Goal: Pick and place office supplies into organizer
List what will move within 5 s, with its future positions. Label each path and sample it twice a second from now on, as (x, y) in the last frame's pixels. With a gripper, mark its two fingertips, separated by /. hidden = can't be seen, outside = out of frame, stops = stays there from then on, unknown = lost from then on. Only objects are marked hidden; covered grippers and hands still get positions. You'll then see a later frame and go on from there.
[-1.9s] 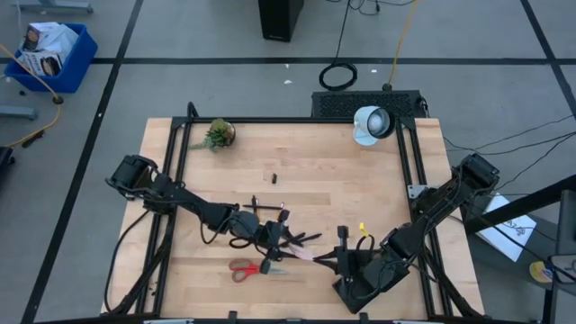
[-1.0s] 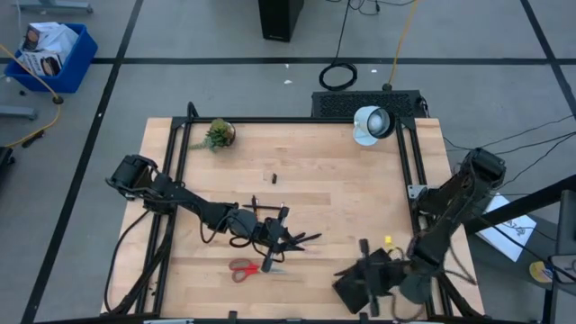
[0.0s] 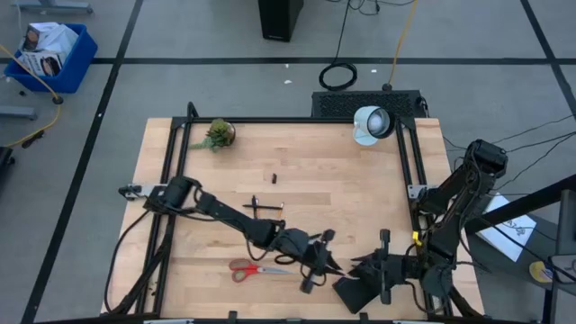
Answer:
robot's left gripper: (345, 276)/(345, 276) (344, 285)/(344, 286) (346, 284)/(346, 285) (349, 283)/(349, 283) (344, 276)/(344, 276) (341, 274)/(341, 275) (342, 275)/(342, 275) (341, 274)/(340, 279) (320, 300)/(318, 304) (324, 265)/(324, 268) (326, 238)/(325, 238)
robot's right gripper: (353, 266)/(353, 262) (364, 275)/(364, 271) (365, 272)/(364, 268) (364, 278)/(364, 274) (356, 280)/(355, 276) (345, 279)/(344, 271) (341, 276)/(341, 275) (344, 280)/(344, 280) (349, 274)/(349, 274) (352, 273)/(352, 273) (349, 266)/(349, 266)

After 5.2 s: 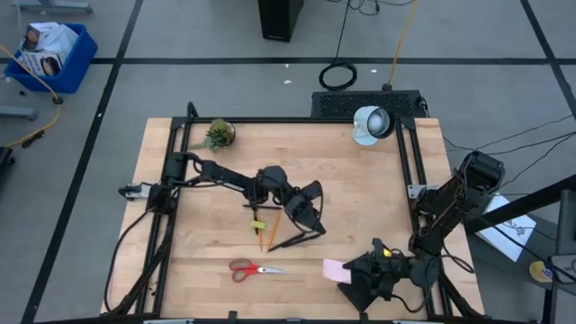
pink sticky note pad: (337, 272) (329, 257) (328, 253) (326, 249) (325, 245) (324, 245) (324, 247) (326, 247) (332, 251) (336, 256) (339, 262)
robot's left gripper: (325, 236)/(322, 234) (319, 246)/(317, 246) (316, 241)/(317, 240) (318, 243)/(318, 242) (316, 245)/(317, 245) (317, 245)/(317, 245) (316, 246)/(316, 246) (317, 246)/(317, 246) (325, 249)/(325, 249) (327, 259)/(327, 260) (331, 264)/(331, 265)
robot's right gripper: (344, 267)/(344, 267) (337, 251)/(337, 251) (338, 246)/(338, 246) (334, 240)/(334, 240) (334, 240)/(334, 240) (333, 240)/(333, 240) (344, 246)/(345, 243) (356, 226)/(362, 217) (365, 208)/(371, 198) (366, 207)/(371, 197) (376, 197)/(381, 186)

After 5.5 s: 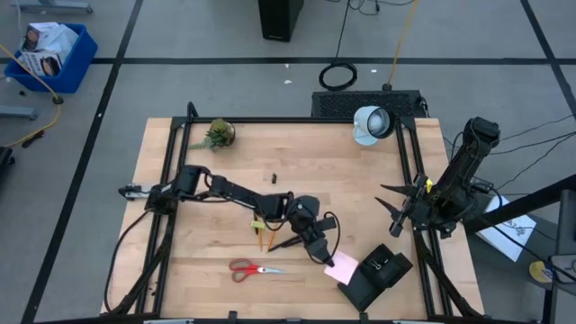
pink sticky note pad: (341, 267) (344, 283) (348, 290) (351, 277) (350, 278) (357, 283) (358, 285) stops
robot's left gripper: (333, 268)/(333, 268) (335, 282)/(335, 283) (340, 287)/(340, 287) (342, 277)/(343, 277) (342, 277)/(342, 278) (345, 278)/(345, 278) (349, 285)/(349, 285) (348, 286)/(349, 286) (343, 287)/(348, 289) (351, 281)/(352, 284) (342, 244)/(342, 255)

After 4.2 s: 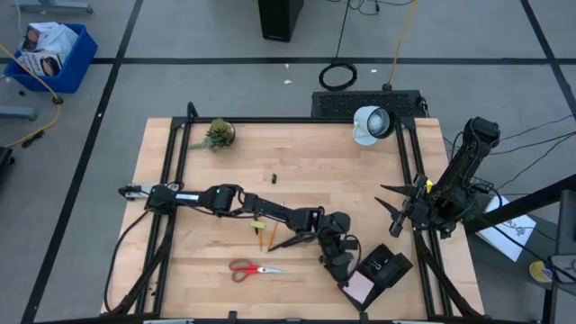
robot's left gripper: (341, 286)/(346, 288) (357, 268)/(355, 275) (325, 239)/(321, 250) (278, 203)/(277, 217) (251, 183)/(252, 196) (243, 186)/(241, 198) stops
robot's right gripper: (376, 197)/(381, 187) (376, 197)/(381, 187) (376, 197)/(381, 186) (376, 197)/(381, 187) (376, 221)/(377, 209) (347, 210)/(350, 198) (335, 222)/(335, 211) (326, 230)/(325, 222) (319, 239)/(317, 231) (317, 241)/(315, 234) (317, 240)/(317, 238)

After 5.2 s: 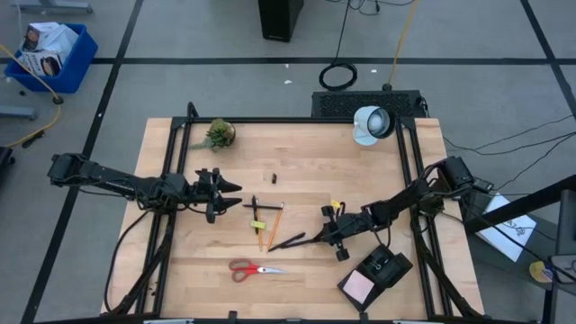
robot's right gripper: (316, 239)/(316, 238) (315, 239)/(315, 239) (321, 245)/(319, 240) (323, 241)/(321, 233) (326, 234)/(324, 226) (323, 238)/(322, 231) (323, 236)/(322, 234) (319, 234)/(319, 234) (324, 240)/(323, 239) (318, 251)/(315, 241) (313, 249)/(312, 240)

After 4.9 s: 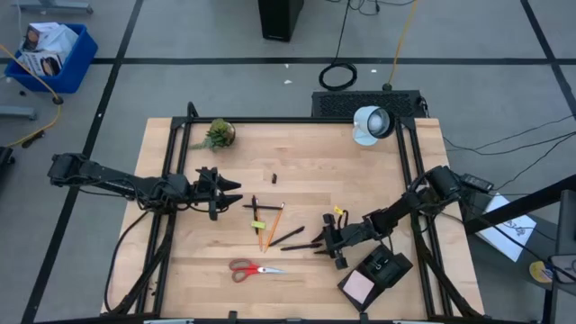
black pen: (301, 247) (300, 248) (301, 248) (300, 243) (297, 239) (295, 235) (292, 231) (290, 225) (288, 225) (290, 221) (291, 218)
robot's left gripper: (243, 186)/(243, 197) (243, 186)/(243, 197) (243, 186)/(243, 196) (243, 197)/(242, 201) (248, 213)/(250, 212) (271, 226)/(276, 227) (273, 232)/(278, 232) (274, 232)/(279, 232) stops
robot's right gripper: (314, 250)/(312, 241) (313, 246)/(312, 244) (309, 247)/(309, 245) (307, 243)/(307, 241) (307, 232)/(307, 230) (305, 232)/(304, 230) (300, 230)/(300, 228) (293, 224)/(293, 222) (292, 224)/(291, 222) (291, 223)/(290, 219) (301, 223)/(301, 214)

